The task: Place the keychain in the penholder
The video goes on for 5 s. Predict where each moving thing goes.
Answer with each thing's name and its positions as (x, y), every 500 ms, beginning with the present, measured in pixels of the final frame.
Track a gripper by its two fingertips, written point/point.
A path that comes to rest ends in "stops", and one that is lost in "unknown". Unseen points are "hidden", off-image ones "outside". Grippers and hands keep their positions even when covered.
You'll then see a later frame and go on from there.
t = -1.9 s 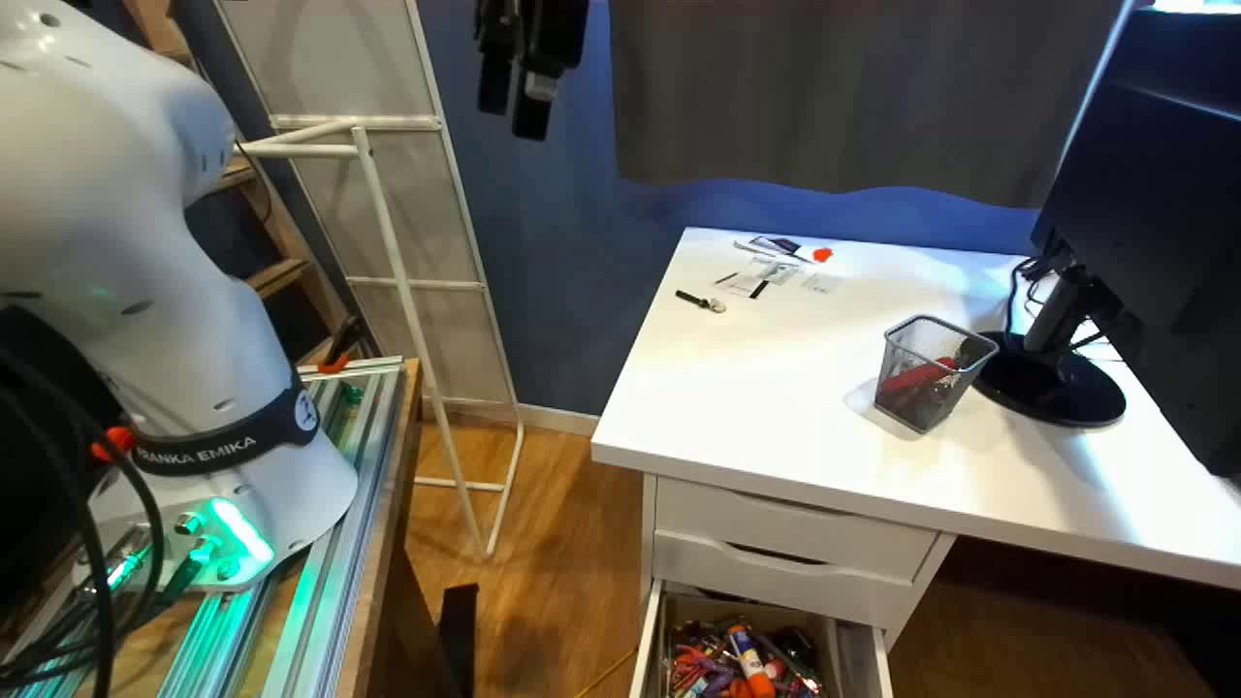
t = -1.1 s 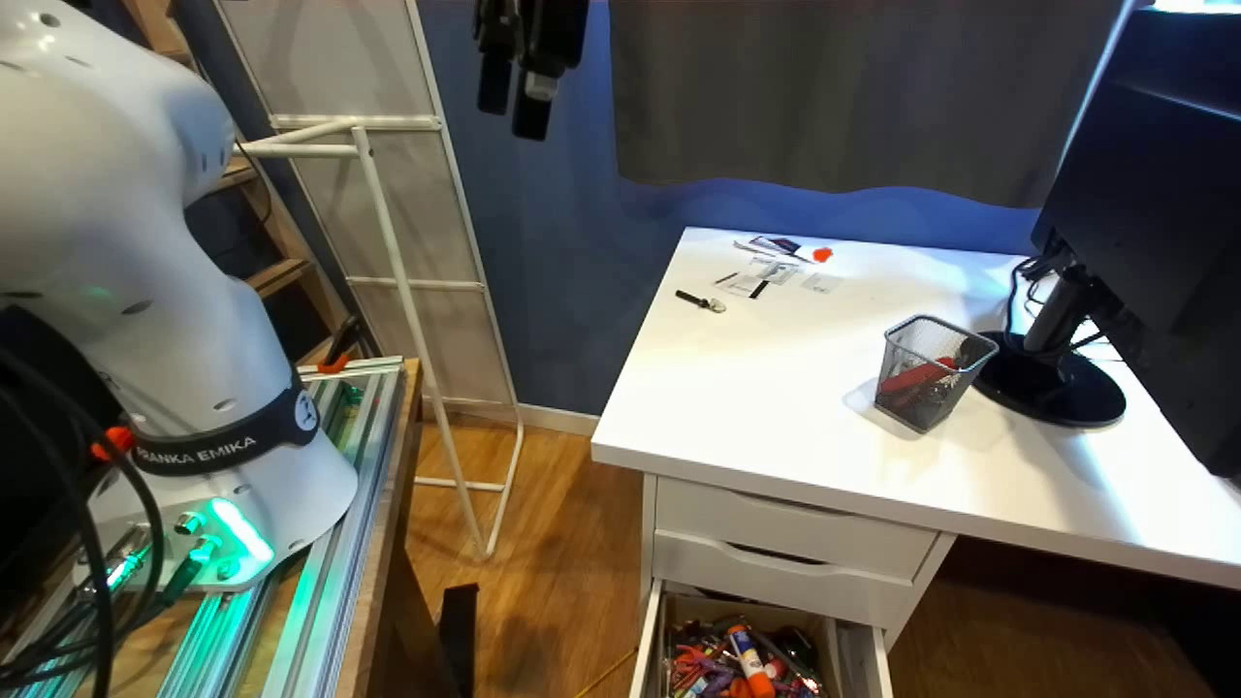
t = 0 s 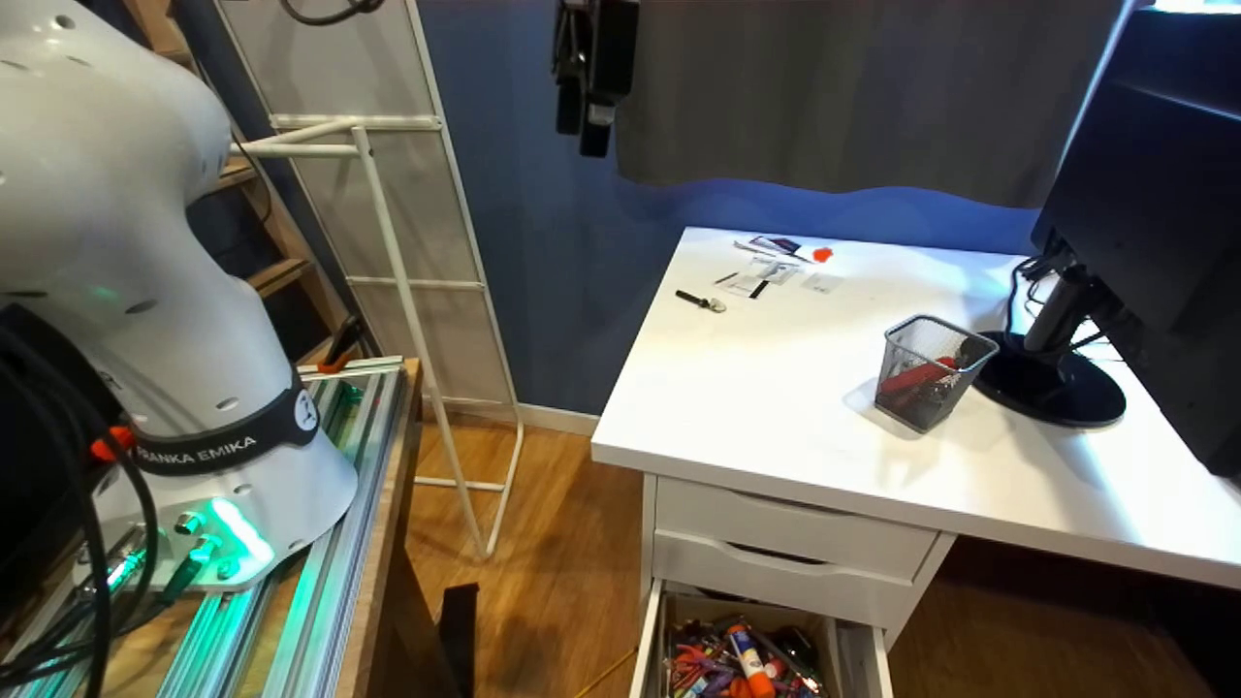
gripper: (595, 155)/(572, 136) (629, 198)/(635, 179) (641, 221)/(658, 203) (644, 221)/(662, 202) (641, 248)/(663, 228) (664, 268)/(685, 245) (681, 285)/(698, 262) (687, 298)/(701, 279) (690, 304)/(700, 290) (694, 304)/(698, 298) (706, 303)/(708, 300)

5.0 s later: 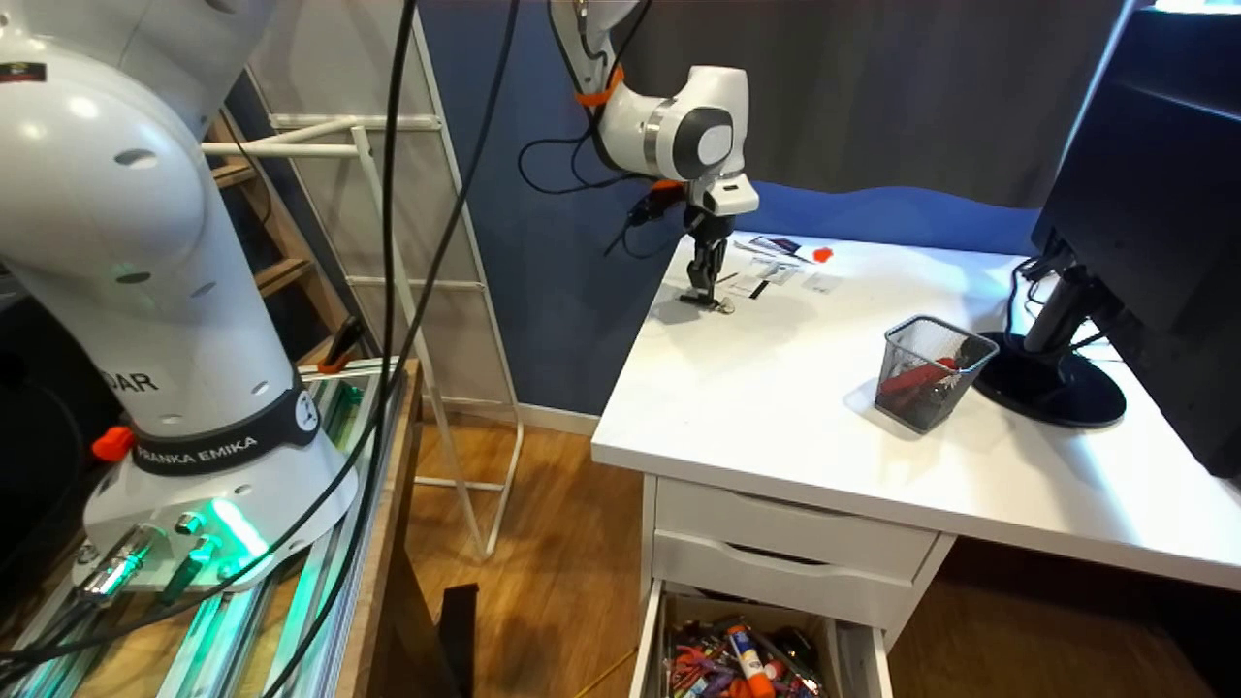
keychain with black strap: (710, 302) (754, 260) (783, 241) (794, 234) (845, 255) (906, 281) (944, 307) (959, 329) (950, 352) (935, 384) (935, 384)
gripper: (706, 303)/(708, 300) (758, 257)/(760, 255) (796, 226)/(799, 224) (794, 225)/(798, 223) (838, 244)/(841, 242) (914, 273)/(917, 270) (948, 298)/(951, 295) (964, 321)/(967, 318) (958, 343)/(962, 340) (952, 344)/(966, 333) (939, 281)/(967, 260)

